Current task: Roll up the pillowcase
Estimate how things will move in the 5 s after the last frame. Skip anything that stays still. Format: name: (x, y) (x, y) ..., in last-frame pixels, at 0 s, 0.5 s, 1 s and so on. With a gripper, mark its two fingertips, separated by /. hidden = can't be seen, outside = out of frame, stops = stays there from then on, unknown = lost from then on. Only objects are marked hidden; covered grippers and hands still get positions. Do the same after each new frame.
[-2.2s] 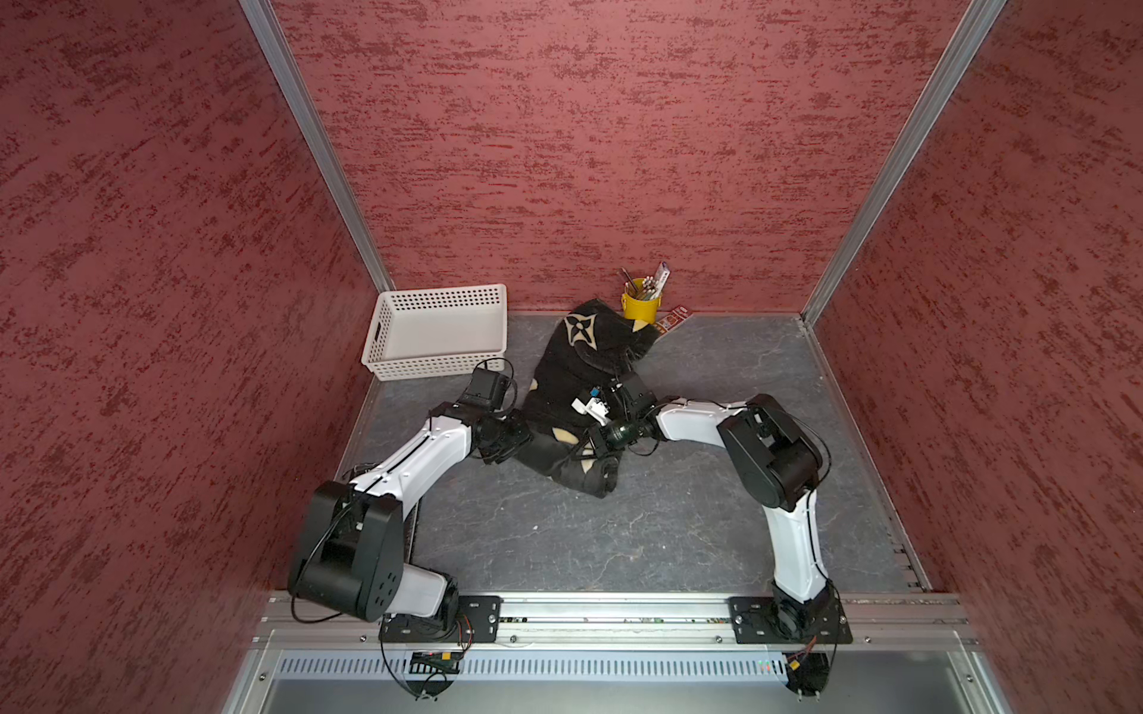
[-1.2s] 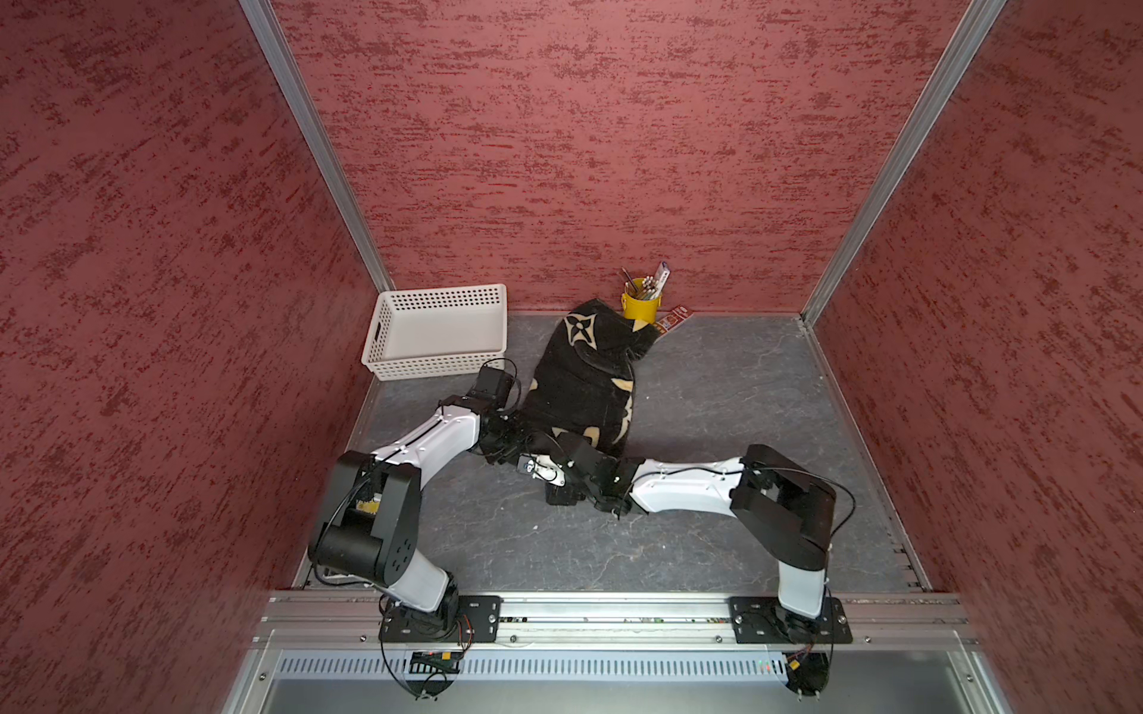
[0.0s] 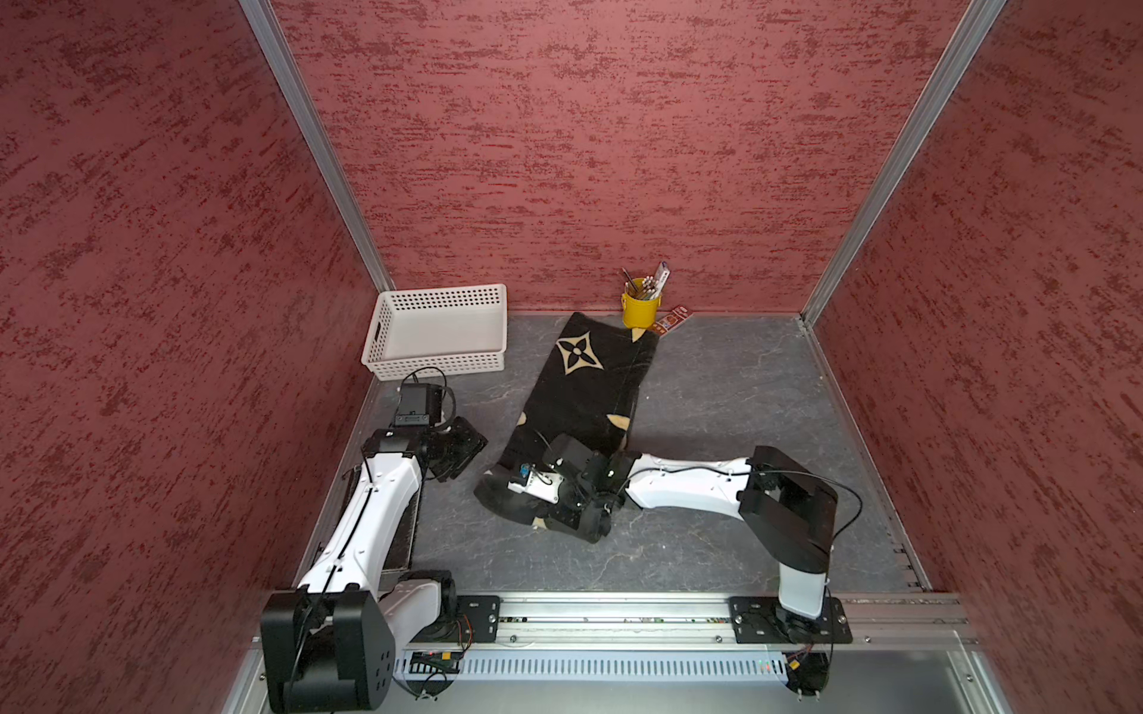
black patterned pillowcase: (573, 428) (577, 421) (577, 419) (577, 419) (577, 419) (577, 418) (583, 411) stops
robot's left gripper: (472, 457)/(486, 441) (502, 470)/(518, 459) (515, 470)/(531, 460) (516, 468)/(531, 457) (516, 467)/(531, 456) (514, 464)/(530, 452) (493, 433)/(509, 418) (529, 448)/(547, 438) stops
robot's right gripper: (539, 513)/(540, 509) (549, 487)/(551, 485) (552, 479)/(562, 473) (552, 472)/(576, 432) (549, 511)/(557, 466) (555, 488)/(556, 483) (559, 476)/(561, 471) (567, 459)/(569, 458) (575, 447)/(594, 429) (559, 481)/(574, 438) (569, 463)/(571, 455)

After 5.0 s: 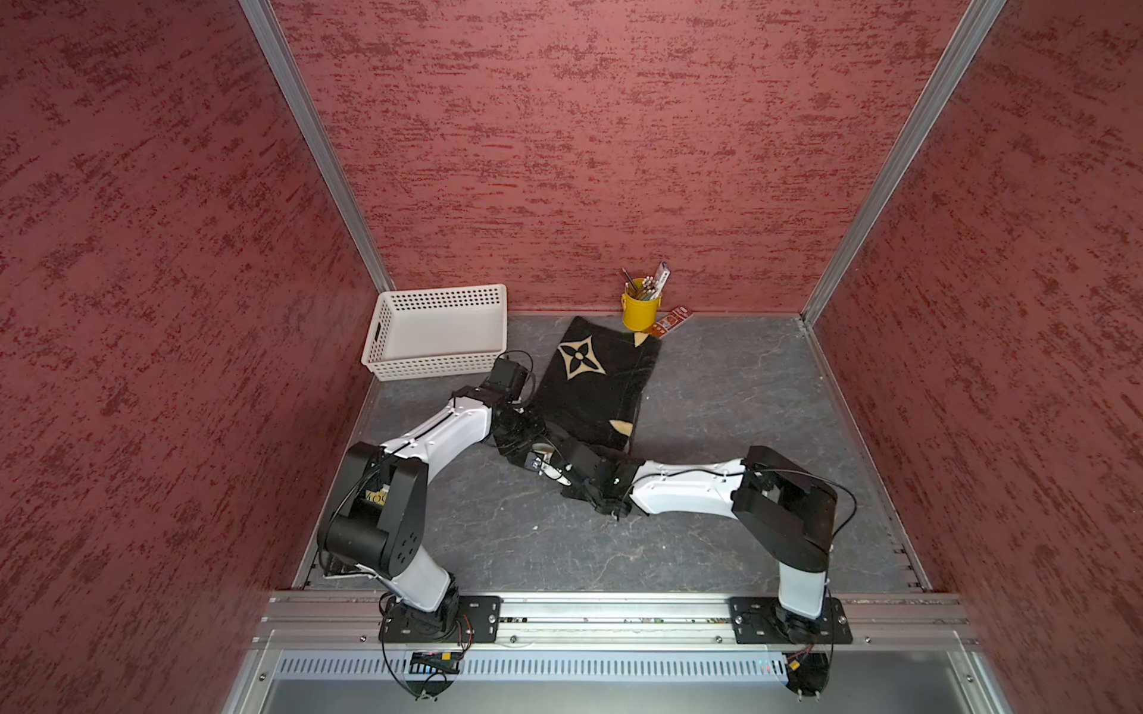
black patterned pillowcase: (586, 405) (588, 419) (588, 419) (589, 418) (589, 418) (589, 416) (580, 429) stops
robot's left gripper: (531, 445)/(548, 435) (479, 426)/(512, 397) (502, 451)/(531, 433) (539, 444)/(558, 435) (534, 448)/(553, 437) (533, 450)/(552, 438) (489, 435)/(513, 417) (505, 449)/(530, 436) (520, 452)/(545, 441) stops
robot's right gripper: (569, 463)/(571, 454) (566, 477)/(568, 472) (573, 462)/(576, 459) (571, 453)/(582, 448) (578, 477)/(598, 436) (592, 479)/(597, 461) (572, 492)/(574, 486) (579, 468)/(582, 466) (587, 466)/(602, 460) (578, 461)/(608, 427) (564, 483)/(580, 441)

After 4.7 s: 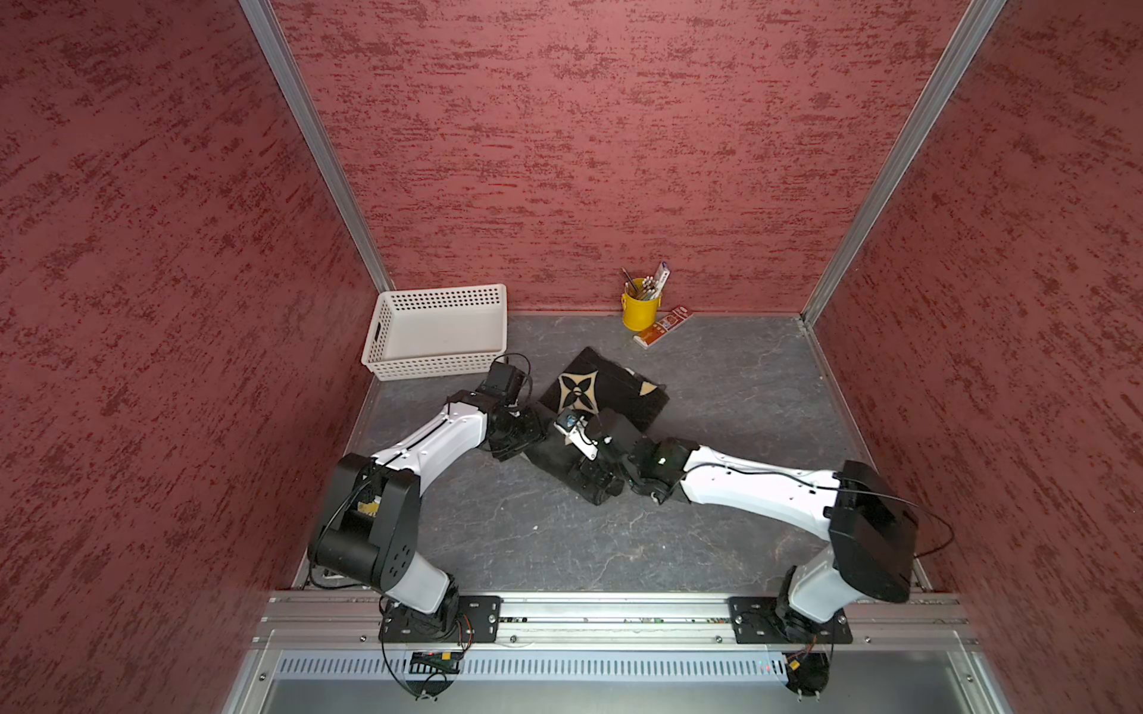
black patterned pillowcase: (584, 427) (585, 426) (588, 423) (596, 416) (602, 411) (602, 411) (603, 411) (596, 417) (589, 429) (582, 440) (581, 442)
robot's left gripper: (522, 449)/(546, 438) (522, 450)/(546, 438) (510, 437)/(534, 422) (533, 428)/(557, 417) (551, 419)/(575, 408) (551, 420)/(575, 409) (550, 422)/(573, 410) (501, 409)/(526, 392) (501, 448)/(529, 433) (517, 458)/(544, 444) (525, 450)/(551, 435)
robot's right gripper: (567, 467)/(594, 428) (565, 483)/(579, 443) (576, 461)/(579, 456) (592, 436)/(596, 433) (591, 433)/(607, 428) (578, 451)/(602, 413) (588, 452)/(597, 430) (580, 462)/(584, 455) (569, 473)/(573, 467) (576, 458)/(583, 455) (577, 446)/(605, 419)

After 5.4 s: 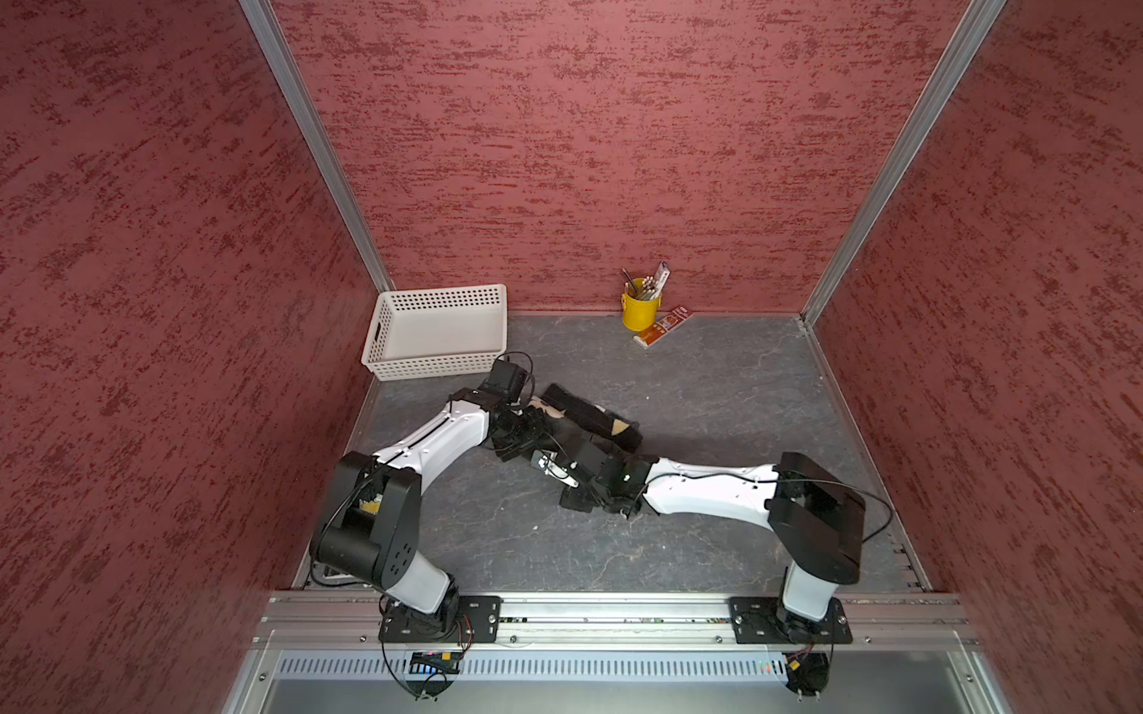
black patterned pillowcase: (582, 441) (579, 437) (580, 425) (591, 419) (595, 417) (597, 416) (598, 416) (602, 414) (589, 403) (517, 350) (455, 306)
robot's left gripper: (524, 449)/(551, 435) (507, 438)/(535, 419) (509, 431)/(537, 413) (540, 440)/(565, 419) (569, 442)/(592, 417) (574, 432)/(593, 411) (580, 432)/(599, 410) (597, 422)/(612, 403) (597, 414)/(601, 408) (516, 342)/(519, 335) (458, 309)/(460, 301)
robot's right gripper: (569, 486)/(583, 442) (575, 467)/(577, 462) (586, 439)/(589, 437) (604, 424)/(608, 426) (607, 421)/(611, 424) (609, 420)/(613, 423) (608, 421)/(612, 423) (610, 420)/(614, 422) (606, 413)/(627, 419) (627, 377)/(654, 373) (635, 378)/(665, 373)

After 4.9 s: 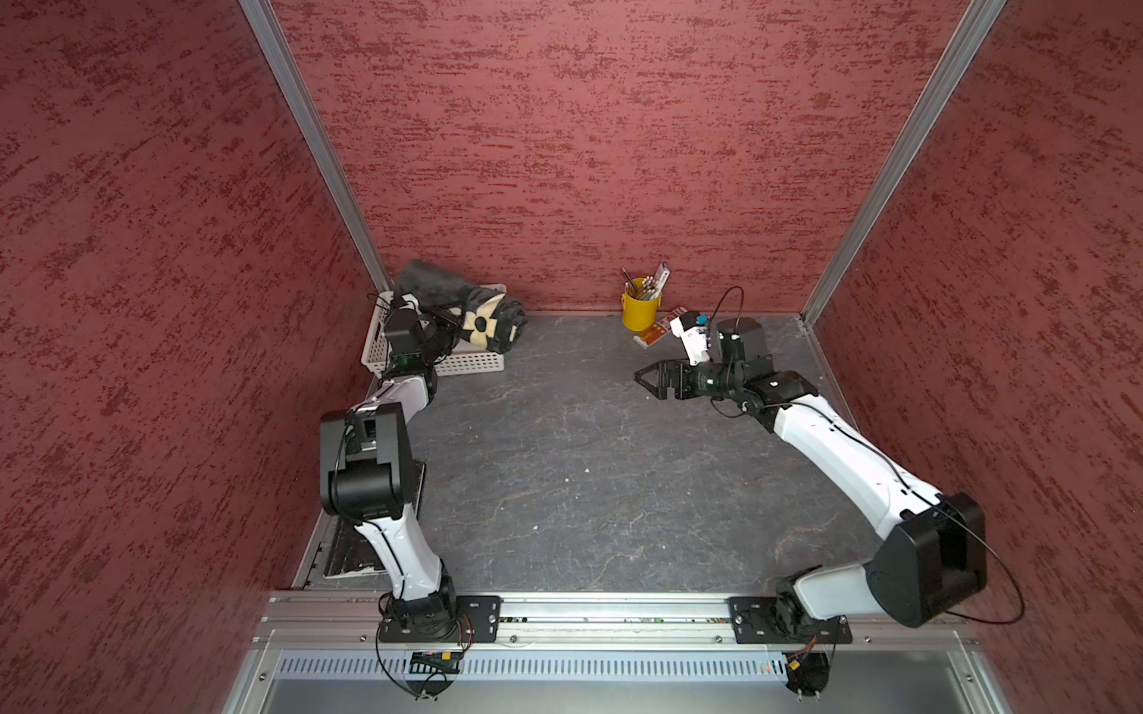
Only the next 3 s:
black patterned pillowcase: (459, 307) (448, 310) (448, 327) (445, 330) stops
robot's left gripper: (463, 309)/(465, 301) (450, 300)/(451, 292) (451, 328)/(451, 314) (449, 351)/(449, 316) (440, 343)/(446, 303) (430, 404)/(471, 382) (427, 410)/(468, 398)
robot's right gripper: (634, 377)/(664, 372) (639, 387)/(672, 384) (645, 389)/(679, 388) (648, 387)/(683, 386) (659, 390)/(698, 388) (715, 413)/(761, 410) (728, 400)/(772, 400)

